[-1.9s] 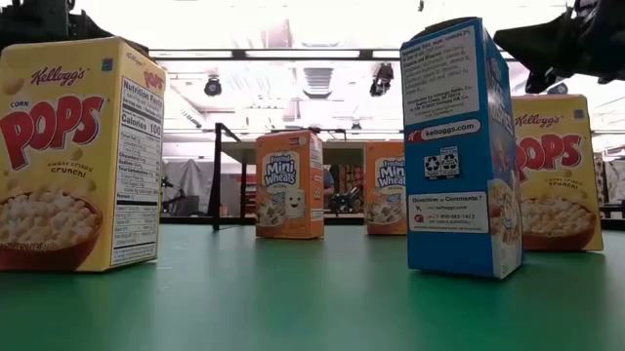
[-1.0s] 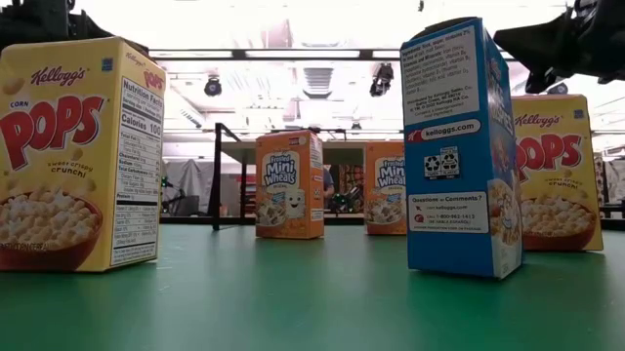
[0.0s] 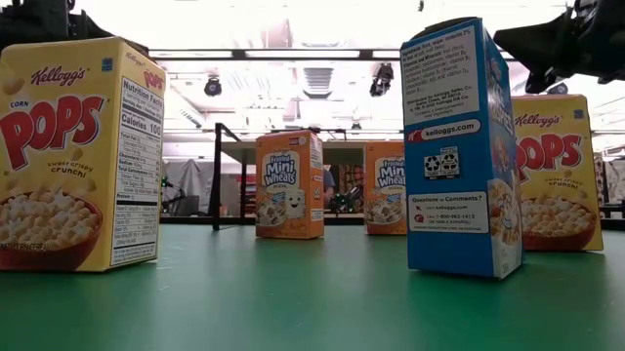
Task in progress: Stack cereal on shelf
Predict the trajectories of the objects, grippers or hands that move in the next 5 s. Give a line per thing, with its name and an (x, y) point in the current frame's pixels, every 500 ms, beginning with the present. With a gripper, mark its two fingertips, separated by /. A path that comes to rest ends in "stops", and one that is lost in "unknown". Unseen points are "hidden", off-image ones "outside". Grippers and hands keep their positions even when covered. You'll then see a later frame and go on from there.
robot's left gripper: (148, 60)/(148, 52) (148, 60)/(148, 52) (148, 50)/(142, 28) (156, 39)/(150, 16) (166, 17)/outside (183, 19)/outside outside outside outside stops
robot's right gripper: (485, 55)/(485, 55) (485, 55)/(485, 55) (483, 95)/(483, 95) (477, 109)/(477, 109) (476, 99)/(476, 99) (468, 56)/(468, 56) (433, 28)/(433, 28) (470, 79)/(470, 79) (511, 92)/(518, 96) (529, 124)/(549, 128) (530, 149)/(546, 150)

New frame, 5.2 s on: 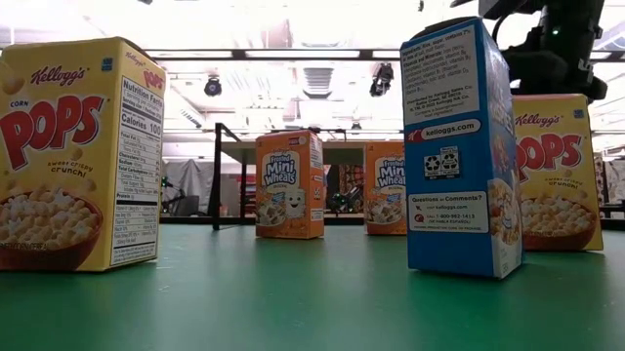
blue Rice Krispies box: hidden (506, 105) (450, 53) (370, 15) (334, 85) (319, 108) (322, 111) (322, 111) (322, 111) (321, 112) (311, 117)
robot's left gripper: outside outside outside outside outside outside (213, 5)/(219, 3) (213, 10)/(219, 9) stops
robot's right gripper: (532, 150)/(544, 151) (517, 125)/(524, 128) (447, 13)/(451, 25) outside/(382, 5) (337, 65)/(342, 67) (310, 92)/(319, 94) (308, 53)/(320, 59) (342, 41)/(348, 47) (353, 97)/(353, 97) (336, 129)/(336, 129) (328, 129)/(328, 129)

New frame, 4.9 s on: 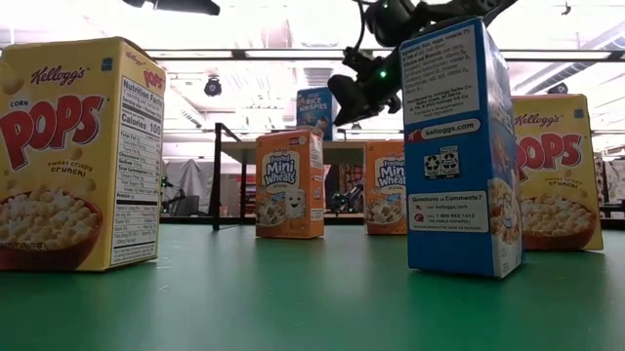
blue Rice Krispies box: (315, 116) (291, 119) (289, 121) (289, 122) (291, 122) (289, 122) (286, 122) (284, 122) stops
robot's right gripper: (334, 125)/(334, 125) (305, 134)/(305, 134) (296, 133)/(296, 133) (294, 131)/(294, 131) (306, 142)/(306, 142) (309, 135)/(309, 135) (306, 132)/(306, 132) (303, 125)/(303, 125) (302, 121)/(302, 121) (300, 118)/(300, 118) (319, 70)/(319, 70)

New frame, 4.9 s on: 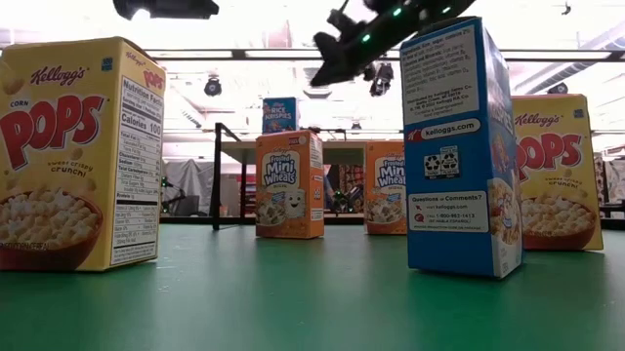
robot's left gripper: (210, 17)/(217, 11) (213, 16)/(222, 2) (173, 81)/(188, 69) (130, 115)/(148, 109) (125, 116)/(143, 111) (100, 113)/(120, 105) (61, 60)/(85, 45) outside outside outside outside
robot's right gripper: (313, 80)/(313, 80) (346, 52)/(346, 52) (346, 49)/(346, 49) (346, 46)/(346, 46) (346, 50)/(346, 50) stops

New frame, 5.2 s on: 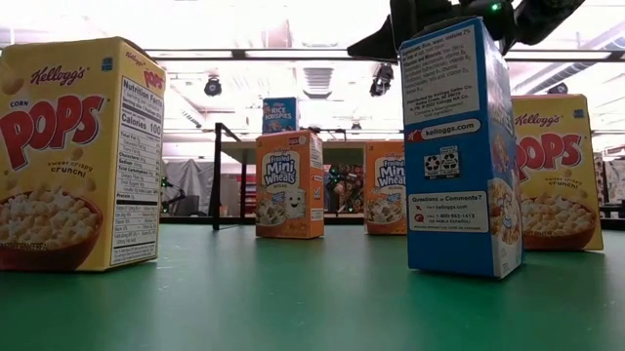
orange Mini Wheats box: hidden hidden hidden hidden hidden (189, 8) (225, 24) (260, 39) (294, 50) (324, 71) (330, 105)
robot's left gripper: outside outside outside outside outside outside (209, 2)/outside (263, 10)/(266, 8) (284, 31)/(286, 32) (310, 56)/(315, 55) (317, 90)/(323, 90)
robot's right gripper: (347, 52)/(347, 52) (347, 55)/(347, 55) (347, 58)/(347, 58) (347, 58)/(347, 58) (347, 58)/(347, 58) (348, 56)/(348, 56) (366, 40)/(366, 40) (394, 25)/(394, 25) (396, 24)/(396, 24) (396, 22)/(396, 22) (400, 14)/(400, 14)

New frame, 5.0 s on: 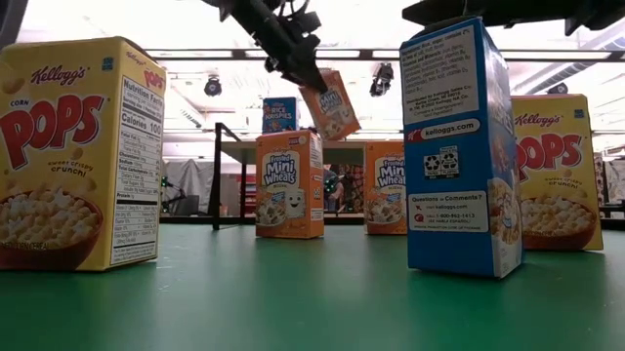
robot's left gripper: (317, 90)/(323, 90) (320, 89)/(326, 88) (313, 69)/(318, 69) (315, 26)/(318, 19) (274, 8)/outside outside outside (223, 7)/outside stops
robot's right gripper: (400, 14)/(400, 14) (402, 7)/(402, 7) (401, 6)/(401, 6) (383, 34)/(383, 34) (371, 22)/(371, 22) (339, 29)/(339, 29) (323, 56)/(324, 59) (315, 82)/(316, 89) (318, 86)/(318, 92) (320, 89)/(320, 93) (335, 96)/(337, 99)

